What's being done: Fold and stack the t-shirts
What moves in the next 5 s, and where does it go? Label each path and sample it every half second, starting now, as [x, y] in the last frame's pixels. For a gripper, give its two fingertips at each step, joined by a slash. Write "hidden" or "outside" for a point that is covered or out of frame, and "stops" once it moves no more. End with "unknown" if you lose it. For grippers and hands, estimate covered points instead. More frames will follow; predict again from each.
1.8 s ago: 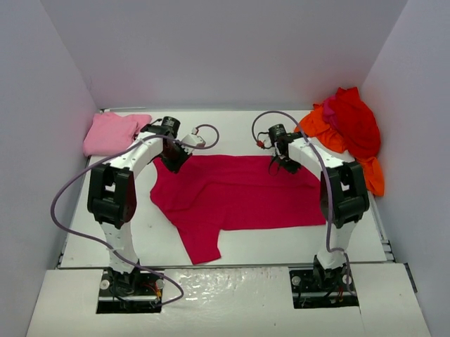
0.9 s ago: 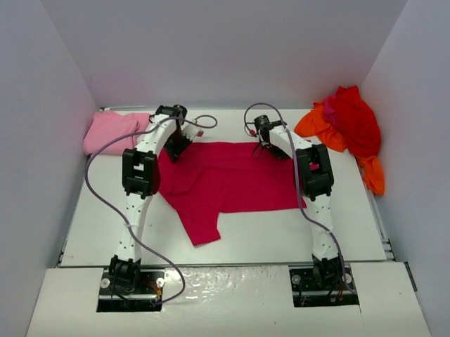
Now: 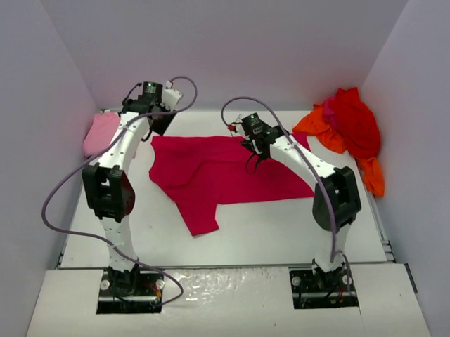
crimson t-shirt: [227, 173] [227, 173] [227, 173] [227, 173] [227, 173] [227, 173] [227, 173] [227, 175] [228, 181] [229, 185] [229, 185]
left gripper: [153, 131]/[162, 136] [126, 161]/[136, 163] [106, 179]/[117, 180] [107, 185]/[117, 185] [106, 187]/[116, 188] [105, 188]/[115, 189] [105, 188]/[115, 189] [104, 188]/[115, 189] [107, 186]/[117, 187] [112, 175]/[122, 176] [132, 156]/[143, 160]
right gripper: [259, 158]/[268, 154] [227, 207]/[244, 205] [196, 240]/[221, 235] [187, 247]/[212, 241] [180, 247]/[205, 241] [179, 251]/[205, 245] [183, 250]/[201, 246] [190, 244]/[194, 244] [191, 206]/[194, 205] [201, 166]/[208, 167] [225, 163]/[239, 169]

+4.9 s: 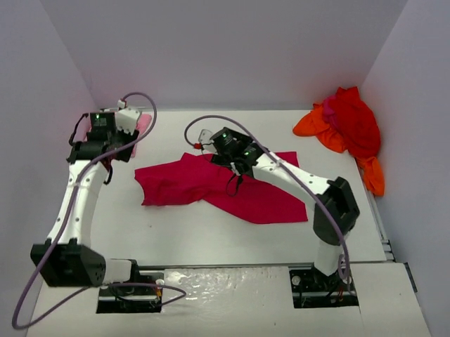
crimson t-shirt: [229, 185] [229, 185] [229, 185] [229, 185] [229, 185] [228, 184] [228, 184] [228, 184] [227, 184] [226, 185] [219, 184]
left gripper: [117, 159]/[128, 162] [173, 147]/[183, 152] [181, 150]/[189, 156] [183, 152]/[188, 156] [184, 154]/[187, 155] [182, 154]/[184, 155] [178, 154]/[181, 155] [175, 155]/[178, 155] [172, 156]/[175, 157] [157, 165]/[160, 166] [138, 180]/[141, 180]
right gripper: [213, 163]/[226, 166] [257, 165]/[275, 177] [264, 168]/[283, 186] [264, 170]/[282, 188] [262, 170]/[281, 189] [267, 185]/[288, 200] [273, 203]/[297, 214] [280, 220]/[305, 226] [299, 222]/[306, 222] [303, 215]/[307, 213] [300, 202]/[304, 201]

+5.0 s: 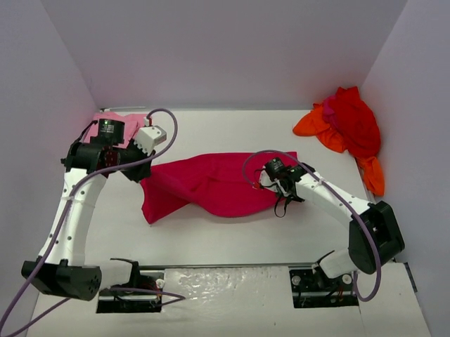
crimson t-shirt: [219, 184] [217, 183] [213, 176] [210, 169] [211, 170] [212, 171] [213, 172] stops
left gripper: [137, 181]/[140, 180] [137, 178]/[140, 177] [144, 146]/[146, 146] [139, 129]/[142, 130] [146, 132]/[149, 133] [153, 138]/[156, 139] [159, 144]/[162, 144] [165, 150]/[168, 150] [168, 173]/[171, 173] [162, 194]/[167, 194] [151, 181]/[162, 183]
right gripper: [300, 201]/[304, 200] [300, 187]/[303, 185] [293, 164]/[297, 162] [288, 151]/[291, 150] [282, 152]/[285, 151] [284, 152]/[287, 150] [286, 151]/[289, 150] [288, 151]/[291, 149] [289, 158]/[293, 156] [284, 167]/[291, 163] [275, 166]/[281, 162]

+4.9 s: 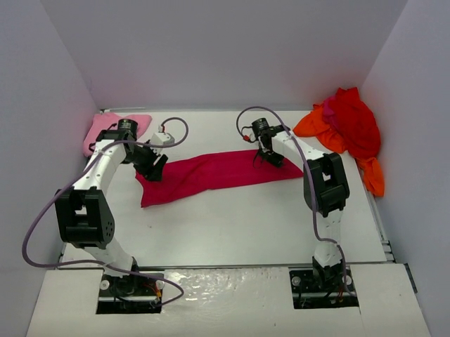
crimson t-shirt: [216, 173] [216, 173] [220, 175] [231, 170] [231, 171] [231, 171] [231, 171] [232, 174] [226, 187] [212, 193] [201, 192]
left gripper: [149, 180]/[160, 181] [157, 185]/[167, 188] [159, 204]/[162, 205] [144, 197]/[149, 197] [138, 175]/[148, 176] [169, 171]/[179, 175] [179, 183]/[182, 183] [181, 174]/[183, 174] [179, 160]/[182, 160] [165, 150]/[168, 150] [152, 142]/[156, 143]
right gripper: [277, 167]/[283, 163] [266, 159]/[274, 157] [279, 170]/[285, 167] [289, 170]/[294, 168] [286, 172]/[292, 169] [282, 159]/[289, 156] [286, 154]/[292, 152] [286, 174]/[292, 172] [266, 206]/[272, 204] [244, 232]/[250, 230] [229, 246]/[236, 244]

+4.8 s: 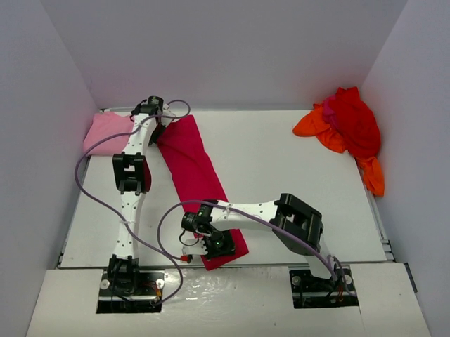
crimson t-shirt: [201, 192] [201, 192] [204, 193] [208, 194] [220, 198] [222, 199] [222, 199] [221, 201] [221, 199] [225, 186] [221, 185]
left gripper: [152, 144]/[155, 144] [154, 138]/[161, 142] [173, 140]/[180, 142] [189, 147]/[193, 148] [211, 149]/[214, 150] [198, 135]/[205, 139] [129, 126]/[141, 128] [128, 161]/[139, 164] [128, 170]/[140, 174] stops
right gripper: [228, 254]/[234, 252] [232, 226]/[242, 225] [239, 177]/[265, 184] [251, 172]/[277, 182] [252, 174]/[278, 184] [248, 172]/[273, 182] [240, 193]/[247, 195] [229, 207]/[234, 208] [230, 203]/[236, 204] [234, 188]/[240, 189] [227, 186]/[232, 187]

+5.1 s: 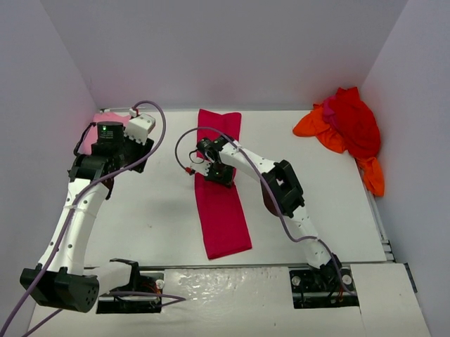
left gripper: [130, 169]/[142, 173] [138, 168]/[150, 173] [184, 215]/[196, 211] [213, 233]/[228, 230] [224, 244]/[241, 241] [223, 239]/[240, 235] [217, 240]/[236, 235] [222, 260]/[250, 256] [224, 260]/[252, 257] [225, 260]/[254, 259] [227, 258]/[253, 256]
right gripper: [226, 185]/[231, 187] [226, 157]/[251, 171] [272, 142]/[293, 165] [284, 142]/[303, 166] [286, 144]/[303, 169] [283, 147]/[300, 173] [279, 150]/[296, 175] [277, 150]/[295, 175] [277, 151]/[295, 176] [279, 155]/[296, 180] [279, 157]/[297, 182]

